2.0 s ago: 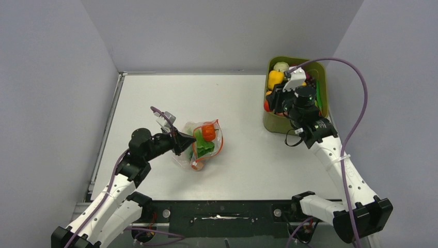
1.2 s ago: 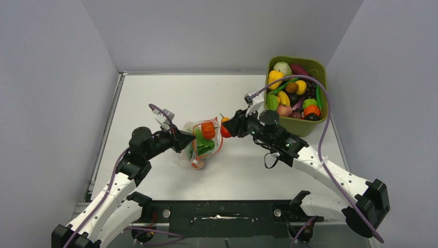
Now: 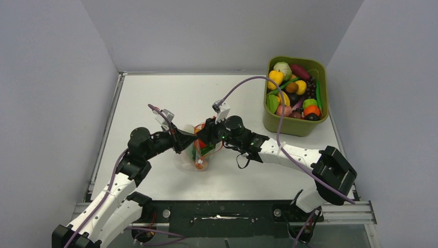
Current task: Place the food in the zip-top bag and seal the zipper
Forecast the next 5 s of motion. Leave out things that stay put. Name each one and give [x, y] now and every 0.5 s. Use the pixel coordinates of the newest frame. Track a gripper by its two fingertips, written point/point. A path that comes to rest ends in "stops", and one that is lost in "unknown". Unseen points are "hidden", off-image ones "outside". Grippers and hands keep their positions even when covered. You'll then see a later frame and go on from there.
clear zip-top bag with orange zipper: [200, 145] [200, 146] [201, 145] [202, 143] [205, 140] [207, 134] [204, 133] [208, 133] [208, 135] [207, 138] [204, 141]
red and yellow toy pepper: [203, 139] [202, 140] [204, 140] [203, 138] [202, 135] [201, 128] [198, 125] [203, 124] [205, 127] [206, 134] [205, 141]
small orange toy pumpkin: hidden hidden [212, 132] [211, 130] [209, 126] [210, 117] [210, 116] [214, 119] [215, 122] [214, 127] [215, 135]
green toy leafy vegetable: [203, 148] [203, 149] [203, 149] [205, 148] [208, 146] [211, 143] [203, 142] [210, 142] [210, 141] [207, 140] [202, 144]
tan toy egg: [201, 164] [201, 164] [201, 164] [204, 163] [210, 161] [212, 158] [201, 156] [211, 158] [210, 158] [203, 159] [194, 160]
robot's left gripper: [197, 136]/[197, 136] [197, 136]/[197, 136] [197, 136]/[197, 136] [197, 136]/[197, 136] [197, 136]/[197, 136] [193, 127]/[193, 127] [196, 121]/[196, 121] [195, 125]/[195, 125] [189, 116]/[189, 116] [194, 133]/[194, 133] [194, 137]/[194, 137]
robot's right gripper: [197, 133]/[201, 131] [198, 134]/[208, 129] [212, 128]/[223, 126] [225, 137]/[230, 138] [223, 134]/[223, 134] [209, 120]/[209, 120] [212, 118]/[212, 118] [218, 120]/[218, 120] [218, 119]/[218, 119] [218, 124]/[222, 124] [234, 107]/[247, 104]

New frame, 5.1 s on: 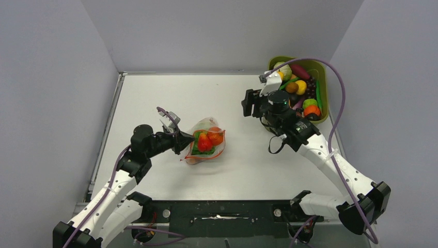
brown toy kiwi: [292, 88] hidden hidden hidden hidden hidden hidden hidden hidden [251, 113] [228, 131]
robot's right gripper: [244, 101]/[257, 99] [282, 96]/[293, 96] [283, 96]/[293, 95] [286, 93]/[298, 89] [286, 93]/[297, 85] [288, 90]/[295, 84] [291, 89]/[299, 84] [285, 89]/[294, 85] [267, 99]/[276, 94] [249, 120]/[256, 112] [225, 140]/[228, 131]

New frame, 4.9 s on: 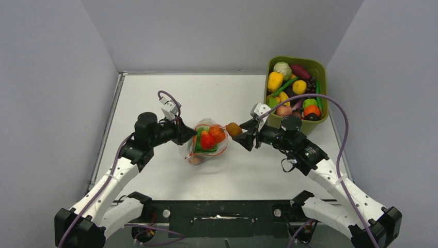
red and yellow toy pepper: [207, 140] [207, 142] [207, 146] [207, 145] [207, 143] [207, 142] [206, 141] [209, 130] [207, 135] [205, 140] [205, 140]
brown toy kiwi: [233, 129] [215, 135] [205, 136] [201, 132] [199, 128] [198, 128] [197, 127] [195, 123] [196, 126] [198, 129] [198, 130]
small orange toy pumpkin: [217, 134] [216, 134] hidden [212, 131] [211, 131] [212, 132] [212, 131] [209, 119] [208, 123] [209, 128] [210, 129]
tan toy egg: [195, 160] [195, 160] [196, 162] [201, 162] [197, 162] [196, 161] [195, 160] [209, 154] [203, 156] [197, 158] [197, 158]
robot's right gripper: [233, 136]/[238, 127] [213, 143]/[216, 134] [204, 142]/[207, 134] [200, 141]/[205, 127] [206, 134]/[216, 121] [221, 125]/[229, 123] [221, 131]/[224, 130] [219, 111]/[219, 111] [215, 110]/[219, 108] [233, 98]/[245, 96] [279, 86]/[292, 87]

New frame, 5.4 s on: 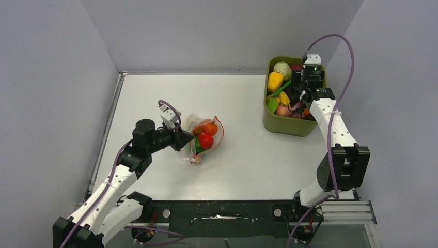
purple toy sweet potato: [300, 72] [300, 72] [300, 72] [299, 72] [298, 72] [298, 72] [297, 73] [295, 76] [293, 79] [269, 90] [231, 123]
robot's right gripper: [297, 89]/[311, 89] [298, 86]/[307, 89] [297, 84]/[307, 84] [302, 76]/[313, 73] [298, 76]/[306, 72] [300, 76]/[304, 74] [301, 77]/[305, 76] [303, 87]/[307, 86] [302, 85]/[307, 84] [271, 98]/[274, 94] [236, 128]/[237, 123]

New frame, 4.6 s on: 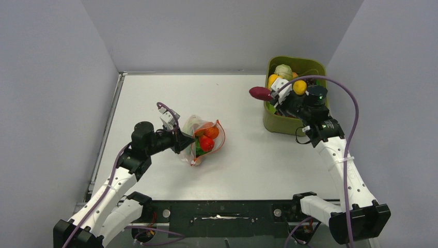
clear zip-top bag with orange zipper: [202, 140] [201, 142] [201, 143] [199, 145] [199, 145] [200, 145] [200, 145] [201, 145] [201, 140] [202, 134] [202, 130]
red and yellow toy pepper: [206, 143] [207, 145] [207, 147] [207, 150] [207, 149] [208, 148] [208, 148] [208, 148] [207, 142] [206, 135] [205, 131]
brown toy kiwi: [199, 132] [200, 132] [201, 132] [200, 132] [201, 132] [201, 131] [201, 131] [201, 131] [199, 126] [197, 120] [195, 117]
purple toy sweet potato: [261, 94] [221, 133] hidden hidden [207, 138] [208, 138] [208, 138] [209, 138] [205, 133] [201, 128] [199, 123]
green toy leafy vegetable: [199, 148] [198, 149] [196, 149] [195, 151] [196, 152] [196, 152] [196, 152] [196, 152] [195, 147] [195, 142] [194, 138]
tan toy egg: [196, 161] [198, 163] [196, 163] [195, 164] [198, 165] [198, 165] [198, 165] [198, 165] [195, 161] [192, 157] [190, 153]
robot's left gripper: [195, 139]/[195, 139] [196, 136]/[196, 136] [197, 137]/[197, 137] [198, 136]/[198, 136] [198, 135]/[198, 135] [198, 135]/[198, 135] [198, 135]/[198, 135] [198, 135]/[198, 135] [195, 132]/[198, 135] [184, 134]/[188, 139] [187, 143]/[190, 149]
robot's right gripper: [269, 99]/[272, 95] [235, 129]/[235, 124] [220, 144]/[219, 139] [211, 140]/[210, 136] [213, 140]/[212, 131] [217, 147]/[216, 135] [208, 158]/[206, 149] [204, 160]/[203, 156] [201, 157]/[201, 157] [200, 145]/[200, 145] [197, 141]/[197, 141]

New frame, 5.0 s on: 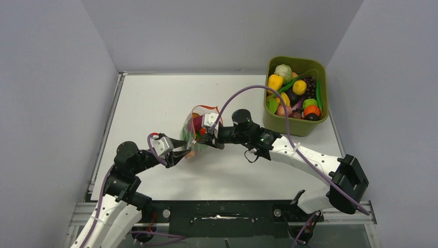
clear zip-top bag with orange zipper: [202, 130] [200, 130] [199, 132] [200, 134] [201, 135] [201, 136] [200, 138] [200, 140] [202, 143] [205, 144] [206, 143]
red and yellow toy pepper: [205, 131] [204, 130] [204, 132] [205, 136] [206, 137] [206, 138] [206, 139] [209, 143] [212, 146] [214, 148] [215, 144]
purple toy sweet potato: [199, 123] [198, 123] [198, 124] [202, 124] [202, 125] [201, 126] [201, 128] [200, 132] [202, 134] [204, 135] [205, 132]
green toy leafy vegetable: [194, 138] [193, 139] [193, 142] [194, 143] [194, 144] [194, 145] [194, 148] [195, 152] [197, 155] [200, 156] [203, 153]
tan toy egg: [190, 153] [189, 153] [189, 156] [189, 158] [190, 158] [189, 159] [187, 160] [185, 162] [187, 163] [191, 165] [195, 163]
robot's right gripper: [198, 141]/[198, 141] [196, 140]/[196, 140] [195, 141]/[195, 140] [200, 142]/[199, 134] [194, 148]/[192, 140] [193, 152]/[192, 147] [191, 150]/[191, 148] [193, 147]/[193, 146] [200, 145]/[199, 144] [205, 144]/[204, 143] [205, 140]/[204, 138]

